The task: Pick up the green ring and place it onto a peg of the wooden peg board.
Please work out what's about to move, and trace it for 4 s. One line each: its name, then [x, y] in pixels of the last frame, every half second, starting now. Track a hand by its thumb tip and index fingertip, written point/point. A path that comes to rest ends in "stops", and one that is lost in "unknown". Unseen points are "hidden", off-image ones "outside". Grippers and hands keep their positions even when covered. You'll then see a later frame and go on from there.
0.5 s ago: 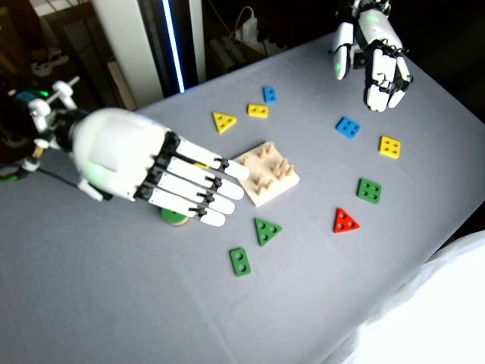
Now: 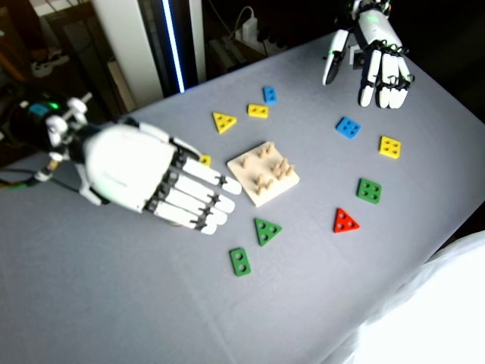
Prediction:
left robot hand: [199, 158]/[239, 190] [186, 177]/[222, 205] [173, 196]/[204, 221] [171, 201]/[195, 223] [190, 188]/[211, 203] [223, 164]/[244, 169] [242, 151]/[262, 151] [242, 152]/[266, 153] [241, 152]/[273, 155]
right robot hand: [326, 83]/[364, 105] [325, 84]/[361, 106] [325, 85]/[358, 108] stops

